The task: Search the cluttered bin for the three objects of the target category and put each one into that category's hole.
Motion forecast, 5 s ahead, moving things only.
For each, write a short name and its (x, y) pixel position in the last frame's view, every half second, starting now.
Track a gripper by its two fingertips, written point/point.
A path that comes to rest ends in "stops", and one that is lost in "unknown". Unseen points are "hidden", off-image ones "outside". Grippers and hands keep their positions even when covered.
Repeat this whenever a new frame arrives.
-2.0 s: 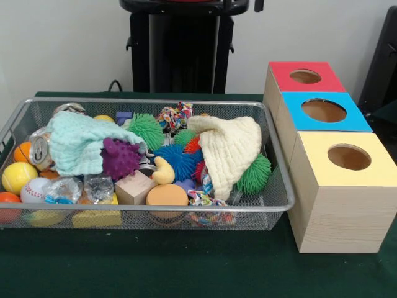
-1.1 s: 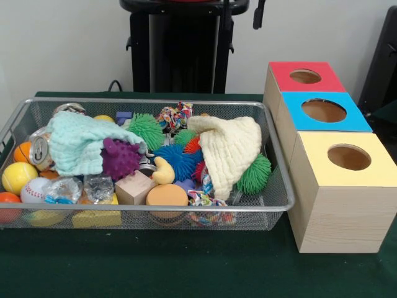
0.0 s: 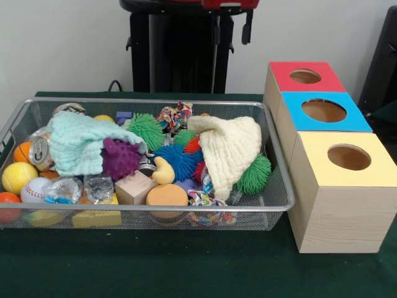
gripper: (238, 43)/(216, 43) (227, 45)/(204, 46) (222, 46)/(199, 46) (231, 49)/(208, 50) (249, 64)/(227, 66) (251, 73)/(230, 75) (239, 71)/(217, 73) (226, 70)/(203, 71) (229, 81)/(205, 83) (231, 108)/(204, 109) (250, 119)/(221, 122)

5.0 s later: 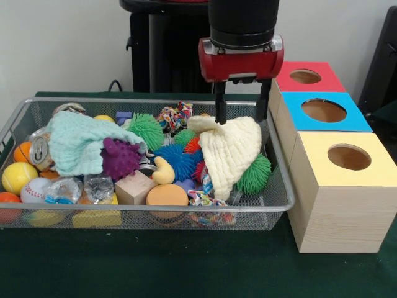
gripper: (249, 120)/(221, 122) (227, 119)/(195, 121) (166, 133)/(132, 133) (155, 142)/(121, 142) (162, 144)/(128, 144) (138, 143)/(103, 143) (119, 143)/(85, 142) (126, 145)/(91, 145) (124, 146)/(89, 147) (120, 156)/(86, 157) (121, 166)/(89, 167)

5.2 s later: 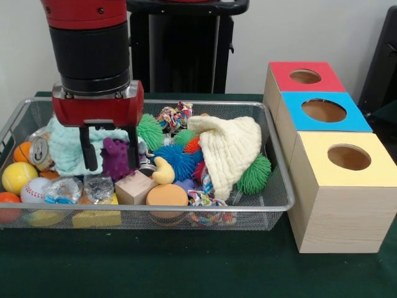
gripper: (123, 168)/(91, 169) (124, 171)/(92, 172) (127, 175)/(96, 176) (125, 176)/(94, 178) (113, 175)/(82, 176) (106, 175)/(74, 176) (103, 176)/(71, 176) (106, 184)/(75, 185) (106, 200)/(76, 201) (100, 203)/(71, 204) (111, 196)/(84, 197)

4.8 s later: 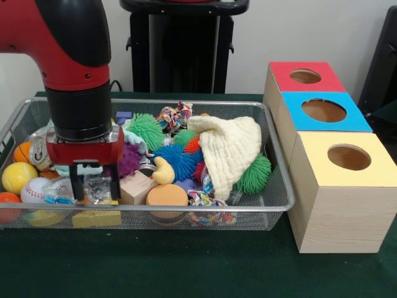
gripper: (105, 200)/(78, 201) (120, 187)/(93, 189) (118, 183)/(91, 185) (117, 180)/(90, 181) (121, 166)/(93, 167) (123, 158)/(97, 160) (116, 164)/(91, 165) (108, 165)/(83, 167) (108, 167)/(83, 168) (118, 183)/(93, 185) (113, 192)/(87, 194)

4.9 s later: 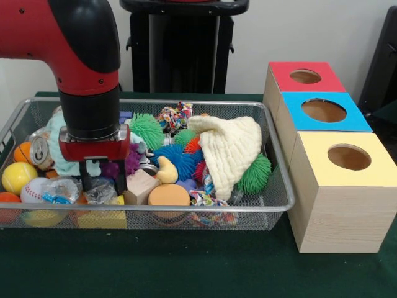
gripper: (113, 192)/(87, 194) (112, 195)/(86, 196) (110, 195)/(85, 196) (110, 195)/(84, 196) (110, 195)/(84, 196) (110, 195)/(84, 196) (109, 194)/(83, 196) (109, 190)/(82, 191) (107, 188)/(83, 189) (95, 188)/(95, 188) (95, 188)/(95, 188)

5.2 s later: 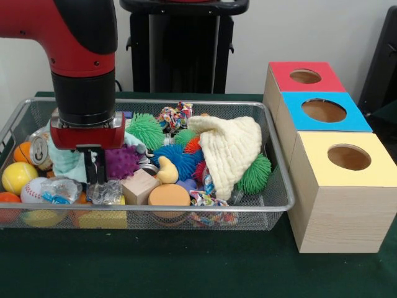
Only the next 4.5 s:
gripper: (93, 185)/(93, 185) (87, 152)/(87, 152) (97, 131)/(97, 131) (92, 131)/(92, 131) (91, 143)/(91, 143) (100, 157)/(97, 157) (114, 159)/(88, 160) (113, 160)/(87, 161) (122, 169)/(97, 171) (131, 175)/(107, 178)

